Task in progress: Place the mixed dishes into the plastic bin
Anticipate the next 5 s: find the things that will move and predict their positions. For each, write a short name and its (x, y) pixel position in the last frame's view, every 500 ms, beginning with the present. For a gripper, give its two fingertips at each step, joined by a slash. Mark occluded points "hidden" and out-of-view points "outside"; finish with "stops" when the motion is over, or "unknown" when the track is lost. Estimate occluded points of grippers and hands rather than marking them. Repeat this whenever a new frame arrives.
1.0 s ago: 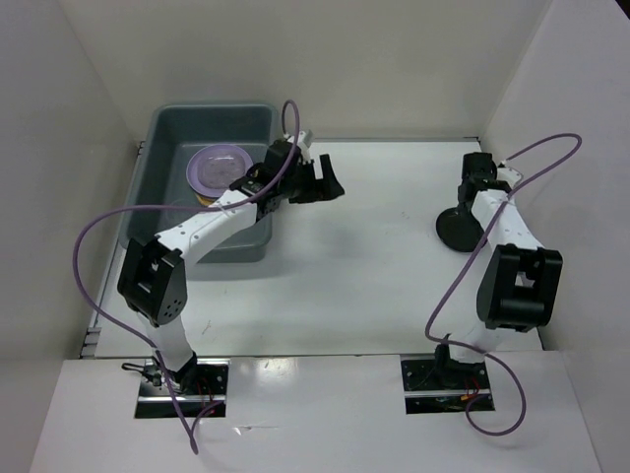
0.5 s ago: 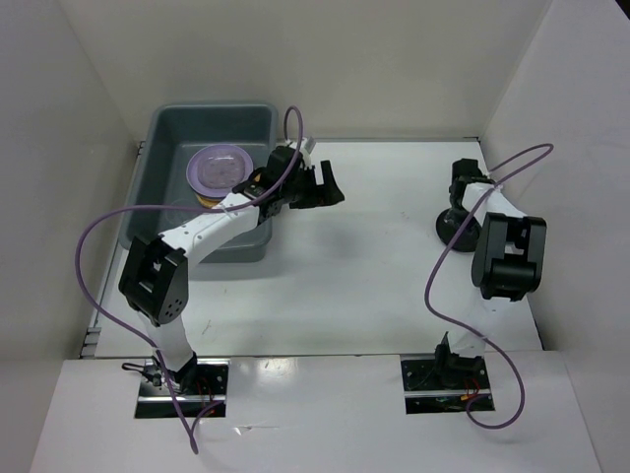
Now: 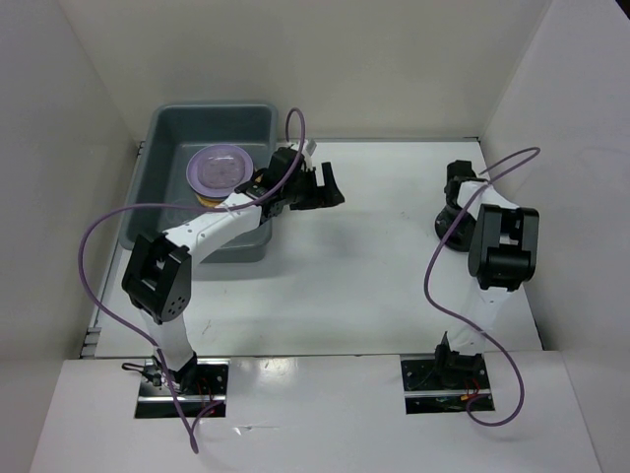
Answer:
small black plate: (459, 230) (431, 233) (409, 236) (409, 236) (410, 237) (415, 234) (390, 193) (250, 102) (217, 157) (223, 169) (223, 169)
robot's left gripper: (317, 202)/(343, 199) (318, 206)/(344, 203) (328, 221)/(351, 216) (373, 236)/(391, 233) (379, 236)/(389, 233) (395, 235)/(395, 235) (390, 186)/(390, 186) (202, 115)/(202, 115) (201, 173)/(201, 173) (194, 173)/(211, 153) (196, 130)/(219, 114)
robot's right gripper: (449, 236)/(449, 236) (409, 230)/(409, 230) (397, 217)/(397, 217) (457, 183)/(463, 189) (454, 193)/(461, 198) (454, 194)/(460, 200) (452, 178)/(478, 202) (456, 181)/(483, 205) (455, 185)/(482, 209) (457, 190)/(484, 213) (442, 194)/(468, 216)

